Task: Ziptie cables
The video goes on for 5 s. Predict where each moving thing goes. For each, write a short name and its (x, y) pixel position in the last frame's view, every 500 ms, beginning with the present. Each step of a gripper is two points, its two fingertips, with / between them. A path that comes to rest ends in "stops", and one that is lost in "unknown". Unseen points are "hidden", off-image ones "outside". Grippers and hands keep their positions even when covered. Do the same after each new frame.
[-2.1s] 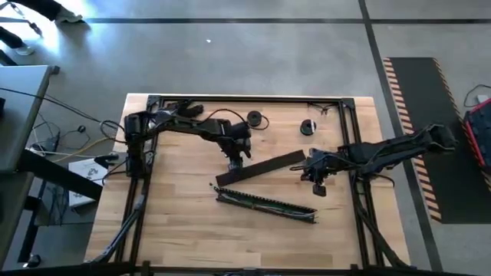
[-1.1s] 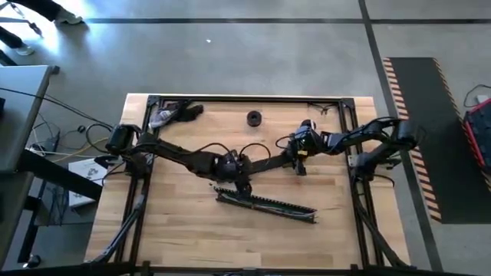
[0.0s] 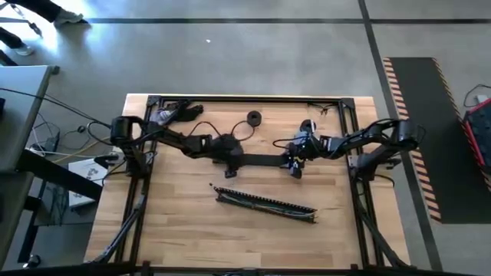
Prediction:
left gripper: (235, 163)/(237, 154) (230, 163)/(233, 155) (228, 165)/(230, 156) (227, 166)/(229, 157) (226, 168)/(229, 159) (227, 169)/(229, 161) (226, 170)/(229, 161) (229, 171)/(231, 158) (231, 172)/(234, 155) (234, 171)/(236, 156) (239, 172)/(241, 157)
right gripper: (285, 166)/(285, 156) (285, 167)/(285, 157) (285, 167)/(285, 157) (285, 168)/(285, 158) (285, 168)/(285, 158) (286, 172)/(286, 162) (288, 172)/(288, 163) (292, 173)/(292, 163) (295, 174)/(295, 164) stops

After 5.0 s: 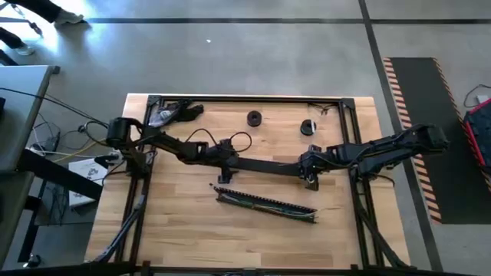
flat black duct cover: (264, 166) (265, 167) (265, 158) (264, 150) (261, 147) (258, 148) (259, 157) (259, 166) (265, 167) stops
left gripper: (239, 172)/(241, 157) (234, 170)/(236, 159) (231, 169)/(233, 161) (229, 169)/(231, 162) (230, 172)/(232, 163) (231, 180)/(233, 167) (235, 179)/(237, 164) (239, 178)/(242, 162) (250, 186)/(250, 168) (262, 179)/(257, 163) (243, 171)/(244, 158)
right gripper: (295, 175)/(296, 165) (298, 176)/(298, 165) (297, 176)/(294, 165) (294, 175)/(288, 164) (284, 173)/(276, 161) (276, 171)/(272, 159) (281, 173)/(279, 161) (285, 176)/(286, 163) (292, 178)/(293, 165) stops

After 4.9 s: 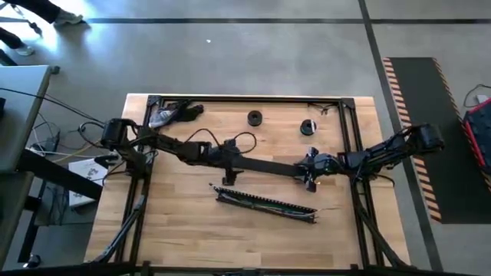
flat black duct cover: (265, 166) (265, 166) (265, 165) (265, 166) (265, 170) (265, 171) (265, 172) (265, 170) (268, 157) (272, 137) (272, 138)
left gripper: (244, 172)/(245, 159) (237, 167)/(239, 157) (232, 164)/(234, 156) (229, 166)/(232, 157) (231, 173)/(233, 164) (231, 176)/(233, 167) (232, 176)/(233, 167) (232, 175)/(234, 165) (233, 173)/(234, 163) (236, 176)/(235, 164) (239, 181)/(238, 169)
right gripper: (293, 178)/(294, 165) (293, 177)/(294, 164) (293, 177)/(294, 164) (293, 177)/(294, 164) (292, 178)/(292, 164) (292, 178)/(292, 164) (292, 178)/(292, 164) (292, 177)/(293, 165) (292, 175)/(287, 164) (289, 163)/(279, 151) (284, 152)/(285, 134)

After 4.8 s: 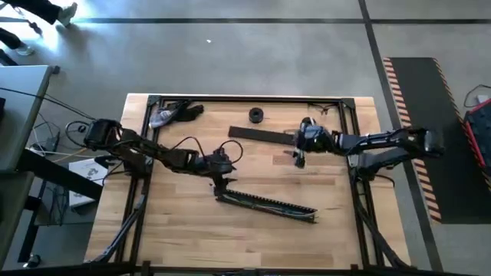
flat black duct cover: (272, 137) (271, 138) (270, 139) (267, 152) (264, 168) (263, 182) (258, 202) (256, 205) (256, 208) stops
left gripper: (237, 180)/(236, 169) (242, 181)/(241, 170) (246, 182)/(245, 171) (250, 183)/(248, 171) (253, 184)/(251, 171) (249, 185)/(248, 169) (232, 203)/(235, 192) (230, 206)/(233, 195) (229, 209)/(233, 198) (228, 212)/(232, 202) (228, 214)/(232, 204)
right gripper: (284, 152)/(284, 133) (285, 151)/(286, 136) (285, 150)/(288, 140) (285, 163)/(288, 152) (284, 178)/(287, 167) (284, 194)/(287, 182) (279, 213)/(282, 201) (277, 214)/(280, 202) (278, 215)/(280, 203) stops

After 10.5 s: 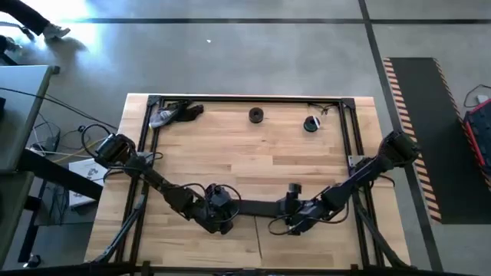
flat black duct cover: (255, 208) (255, 210) (254, 211) (254, 213) (252, 214) (251, 215) (251, 216) (251, 217) (249, 219) (247, 221) (246, 222)
slotted black duct with cables: (255, 208) (255, 210) (255, 211) (254, 212) (253, 214) (252, 214) (252, 215) (251, 216) (250, 218) (248, 220) (247, 221)
left gripper: (230, 213)/(234, 202) (230, 214)/(233, 203) (229, 216)/(232, 204) (227, 217)/(231, 206) (225, 219)/(229, 209) (223, 221)/(227, 210) (222, 223)/(226, 211) (220, 225)/(224, 213) (218, 228)/(221, 217) (215, 232)/(218, 220) (214, 234)/(216, 222)
right gripper: (276, 215)/(278, 202) (277, 217)/(279, 204) (277, 218)/(278, 205) (277, 220)/(278, 206) (276, 220)/(277, 207) (274, 220)/(276, 207) (274, 221)/(275, 208) (274, 221)/(274, 209) (272, 222)/(272, 210) stops

